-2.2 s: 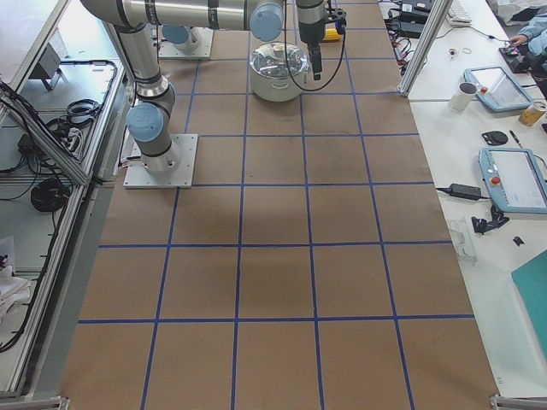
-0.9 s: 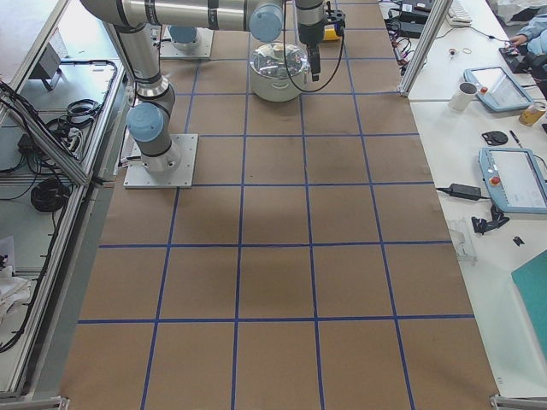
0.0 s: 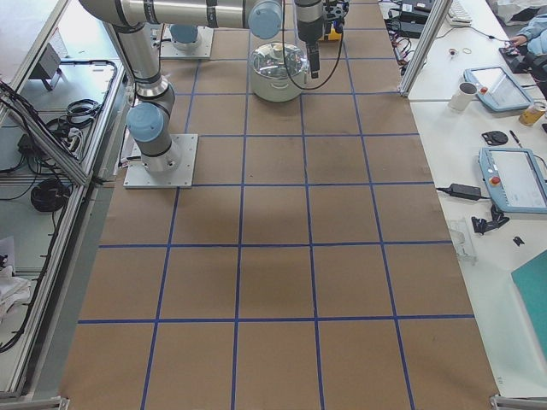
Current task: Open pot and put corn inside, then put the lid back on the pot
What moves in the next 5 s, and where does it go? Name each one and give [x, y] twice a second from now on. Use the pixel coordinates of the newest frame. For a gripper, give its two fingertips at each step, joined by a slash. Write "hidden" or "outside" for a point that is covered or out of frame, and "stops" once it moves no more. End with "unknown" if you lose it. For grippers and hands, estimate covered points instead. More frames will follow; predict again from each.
glass pot lid: [279, 59] [279, 59] [279, 59] [279, 59] [279, 59] [279, 59] [285, 54] [293, 58] [302, 73] [311, 88] [313, 92]
yellow corn cob: [329, 35] [327, 22] [325, 9] [323, 0] hidden hidden hidden hidden hidden [275, 48] [275, 51]
robot's left gripper: [323, 28]/[325, 37] [324, 32]/[325, 37] [324, 18]/[325, 23] outside outside outside outside outside/[315, 0] [299, 25]/[300, 30] [282, 45]/[283, 49] [276, 54]/[276, 58]
robot's right gripper: [313, 60]/[315, 77] [308, 49]/[309, 65] [298, 35]/[296, 50] [286, 33]/[284, 48] [280, 41]/[278, 55] [278, 45]/[277, 57] [282, 45]/[282, 53] [293, 40]/[294, 48] [307, 56]/[309, 65] [314, 77]/[317, 87] [313, 80]/[316, 90]

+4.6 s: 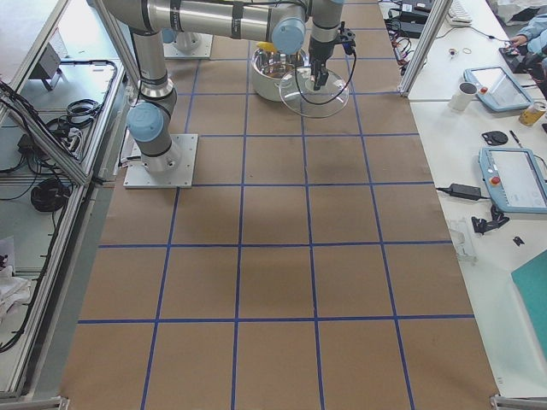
glass pot lid: [314, 92] [313, 92] [312, 90] [310, 86] [308, 81] [298, 69] [289, 57] [284, 54] [282, 56] stops
yellow corn cob: [275, 48] [275, 52] [275, 57] [278, 64] [281, 70] stops
robot's left gripper: [279, 49]/[280, 52] [276, 55]/[276, 59] [276, 55]/[277, 61] [278, 46]/[280, 57] [295, 19]/[296, 31] outside/[308, 7] outside outside stops
robot's right gripper: [313, 79]/[316, 89] [313, 80]/[315, 90] [312, 78]/[315, 88] [312, 77]/[314, 87] [309, 67]/[310, 77] [300, 51]/[300, 60] [289, 42]/[289, 50] [283, 41]/[284, 49] [280, 44]/[281, 52] stops

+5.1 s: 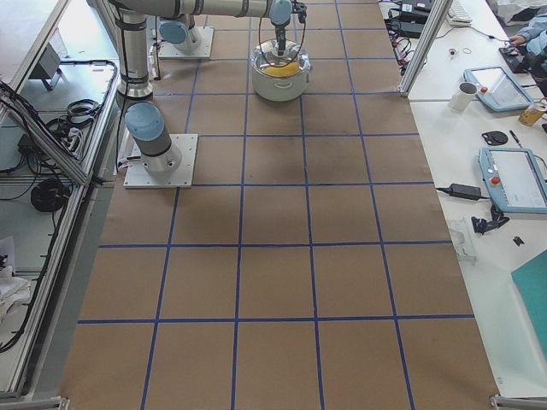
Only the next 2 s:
robot's right gripper: [280, 47]/[281, 55] [279, 47]/[280, 55] [280, 46]/[281, 57] [287, 39]/[290, 53] [298, 43]/[303, 59]

